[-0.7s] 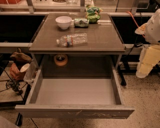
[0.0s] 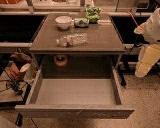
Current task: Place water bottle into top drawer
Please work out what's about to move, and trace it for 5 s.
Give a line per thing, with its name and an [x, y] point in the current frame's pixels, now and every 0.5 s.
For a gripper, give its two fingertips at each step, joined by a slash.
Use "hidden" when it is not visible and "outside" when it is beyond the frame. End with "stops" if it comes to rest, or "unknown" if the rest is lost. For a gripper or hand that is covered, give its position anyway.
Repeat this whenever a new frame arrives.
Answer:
clear plastic water bottle: [72, 40] [72, 40] [72, 40] [72, 40] [72, 40] [72, 40] [72, 40] [72, 40] [73, 39] [73, 39] [78, 31]
robot gripper: [135, 31]/[140, 75] [113, 28]/[120, 66] [92, 24]/[100, 57] [94, 24]/[101, 57] [89, 22]/[96, 53] [82, 21]/[90, 50] [76, 21]/[85, 47] [76, 26]/[83, 47] [75, 31]/[80, 44] [75, 34]/[78, 42] [81, 25]/[84, 35]

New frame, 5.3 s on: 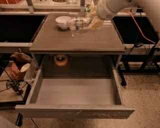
clear plastic water bottle: [84, 24] [85, 28] [86, 33] [86, 40] [84, 55] [82, 60] [78, 74] [76, 81] [75, 83] stops
robot gripper: [87, 16]/[90, 28] [88, 21]/[90, 33] [89, 25]/[91, 38] [89, 33]/[91, 46] [89, 48]/[90, 60] [87, 54]/[88, 65] [83, 68]/[84, 79] [81, 75]/[81, 85] [79, 79]/[79, 88] stops

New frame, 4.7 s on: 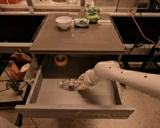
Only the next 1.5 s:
robot gripper: [79, 79]/[79, 88] [79, 77]/[79, 90] [81, 73]/[81, 94] [82, 69]/[82, 97]

